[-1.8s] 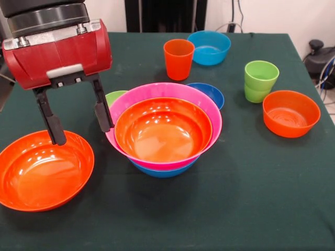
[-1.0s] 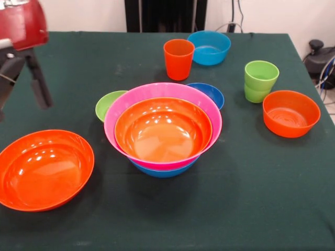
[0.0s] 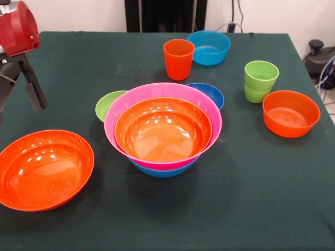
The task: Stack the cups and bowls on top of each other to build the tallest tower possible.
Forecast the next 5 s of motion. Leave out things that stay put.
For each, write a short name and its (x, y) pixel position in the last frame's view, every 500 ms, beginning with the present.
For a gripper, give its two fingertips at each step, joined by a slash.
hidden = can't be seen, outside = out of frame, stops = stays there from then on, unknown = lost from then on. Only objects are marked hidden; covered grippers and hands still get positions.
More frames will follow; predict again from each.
gripper: (39, 108)/(6, 118) (60, 110)/(28, 120) (105, 114)/(74, 125) (139, 103)/(108, 116) (113, 102)/(80, 114) (46, 109)/(15, 119) (47, 128)/(19, 137) (52, 137)/(24, 145) (59, 138)/(32, 146) (75, 143)/(50, 151) (96, 146)/(73, 154)

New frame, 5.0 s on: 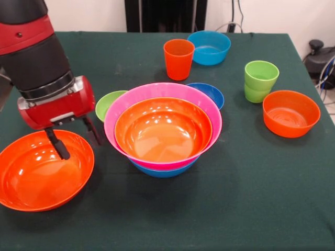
large orange bowl: (44, 170) (44, 170) (44, 170) (44, 170) (44, 170) (44, 170) (43, 171) (39, 172) (34, 174) (29, 175) (26, 176)
gripper: (96, 146)/(73, 154) (104, 144)/(82, 153) (106, 146)/(83, 155) (112, 152)/(91, 161) (114, 157)/(93, 165) (102, 161)/(81, 168) (99, 161)/(78, 167) (97, 164)/(76, 171) (87, 168)/(79, 170) stops

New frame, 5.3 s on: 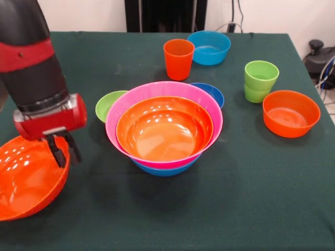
large orange bowl: (16, 177) (1, 158) (0, 137) (3, 112) (19, 65) (54, 21) (103, 14) (127, 21) (147, 30) (164, 43) (162, 52)
gripper: (75, 161)/(69, 163) (36, 138)/(36, 138) (33, 117)/(33, 117) (55, 92)/(55, 92) (76, 25)/(76, 25) outside outside outside (199, 4)/(199, 4) (218, 22)/(218, 22) (206, 33)/(206, 33)

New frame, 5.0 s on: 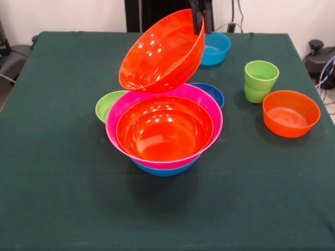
large orange bowl: (162, 52) (160, 57) (157, 68) (156, 83) (160, 92) (166, 114) (162, 129) stops
large orange bowl: (165, 130) (165, 130) (164, 128) (161, 122) (160, 119) (163, 132) stops
large pink bowl: (164, 125) (164, 125) (163, 124) (160, 119) (159, 117) (162, 127) stops
gripper: (207, 32)/(207, 32) (204, 38)/(204, 38) (200, 52)/(200, 52) (194, 64)/(194, 64) (197, 66)/(191, 67) (204, 65)/(183, 69) (206, 65)/(185, 69) (204, 58)/(182, 61) (211, 26)/(185, 30) (220, 7)/(188, 12) (253, 17)/(216, 24)

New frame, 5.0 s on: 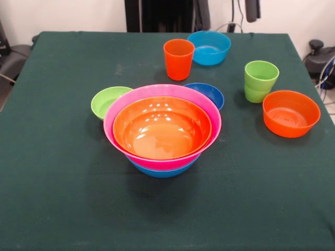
gripper: (256, 20)/(219, 27) (284, 45)/(249, 52) (309, 55)/(275, 62) (286, 59)/(252, 64) (270, 55)/(233, 59) (248, 34)/(206, 37) outside outside outside outside outside

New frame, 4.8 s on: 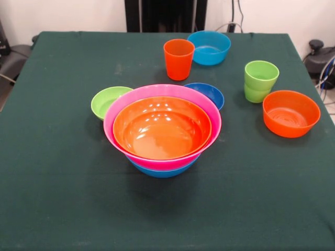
gripper: outside outside outside outside (147, 17)/(120, 21) (150, 49)/(122, 55) (172, 58)/(146, 66) (174, 37)/(146, 44) outside outside outside

